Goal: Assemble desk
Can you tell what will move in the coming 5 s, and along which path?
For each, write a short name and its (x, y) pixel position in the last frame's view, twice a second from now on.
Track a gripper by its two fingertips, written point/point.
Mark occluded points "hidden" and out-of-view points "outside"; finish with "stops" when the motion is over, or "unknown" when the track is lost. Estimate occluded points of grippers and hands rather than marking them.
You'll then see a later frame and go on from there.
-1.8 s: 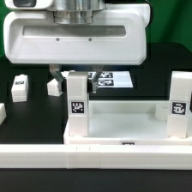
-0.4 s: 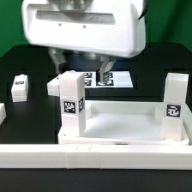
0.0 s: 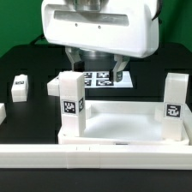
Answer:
white desk top: (124, 125) (124, 125) (124, 125) (124, 125) (124, 125) (124, 125) (126, 126) (128, 126) (125, 125) (115, 121) (108, 118)
white desk leg: (72, 104) (72, 104) (72, 104) (72, 104) (72, 104) (72, 104) (74, 105) (76, 106) (75, 106) (70, 104) (69, 103)
white desk leg: (174, 107) (174, 107) (174, 107) (174, 107) (174, 107) (174, 107) (176, 106) (179, 106) (176, 103) (166, 97) (159, 92)
gripper: (81, 72)/(112, 79) (81, 73)/(112, 80) (94, 73)/(119, 81) (103, 74)/(118, 84) (114, 78)/(118, 90) (112, 87)/(116, 101) (108, 100)/(111, 116) (108, 106)/(109, 115) (109, 109)/(109, 111) (100, 107)/(101, 109) (84, 104)/(85, 106)

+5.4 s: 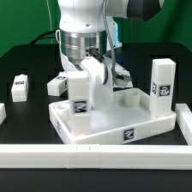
white desk top: (110, 117) (116, 112) (117, 111) (124, 107) (122, 104) (122, 104) (115, 102) (106, 102) (108, 104) (113, 108) (117, 114)
white desk leg: (80, 103) (114, 100) (131, 95) (150, 90) (156, 83) (162, 78) (157, 74) (147, 70) (145, 71) hidden hidden
white desk leg: (162, 88) (161, 76) (154, 69) (147, 65) (131, 61) (123, 60) hidden (74, 64) (75, 68) (74, 72) (74, 76)
gripper: (84, 104)/(85, 106) (81, 105)/(84, 106) (80, 105)/(83, 106) (88, 108)/(92, 108) (86, 108)/(89, 108) (94, 111)/(97, 110) (92, 111)/(95, 110) (108, 115)/(110, 113) (113, 116)/(113, 114) (129, 123)/(128, 121) (132, 126)/(132, 124)

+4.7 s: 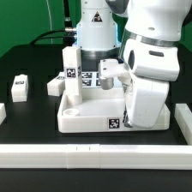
white desk top: (113, 109) (120, 116) (127, 123) (125, 125) (122, 125) stops
white desk leg: (73, 73) (75, 78) (78, 82) (80, 84) (83, 84) stops
gripper: (128, 123)/(128, 122) (137, 131)/(136, 129) (144, 134)/(144, 132) (145, 133)/(141, 120) (135, 119)/(130, 103) (133, 121)/(128, 104) (104, 113)/(120, 102) (94, 109)/(125, 105) (55, 106)/(97, 108) (37, 100)/(76, 104) (25, 96)/(60, 101)

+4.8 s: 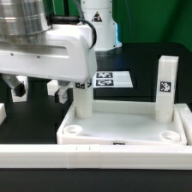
gripper: (22, 96)/(56, 101) (24, 96)/(58, 101) (21, 84)/(47, 89) (21, 85)/(47, 89) (15, 81)/(36, 85) (22, 80)/(42, 84) (30, 77)/(49, 80) (34, 77)/(53, 82) (39, 78)/(58, 84) (42, 79)/(61, 85) (43, 81)/(63, 87)

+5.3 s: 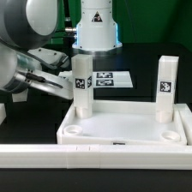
white desk leg: (61, 83) (64, 81) (65, 79) (65, 79) (65, 79) (65, 78) (65, 78) (66, 77) (67, 76) (67, 74) (65, 72)
gripper: (45, 85)/(65, 91) (52, 88)/(61, 90) (53, 89)/(54, 89) (52, 88)/(54, 89) (45, 86)/(60, 91) (44, 80)/(62, 86) (44, 76)/(62, 83) (49, 71)/(66, 78) (53, 74)/(69, 80) (60, 75)/(63, 77) (58, 76)/(58, 76)

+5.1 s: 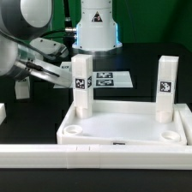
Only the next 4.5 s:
gripper: (57, 77)/(57, 77) (53, 76)/(57, 77) (54, 70)/(70, 74) (53, 69)/(71, 73) (59, 69)/(77, 73) (59, 69)/(77, 72) (57, 69)/(77, 69) (58, 73)/(79, 69) (58, 73)/(79, 69) (58, 70)/(81, 64)

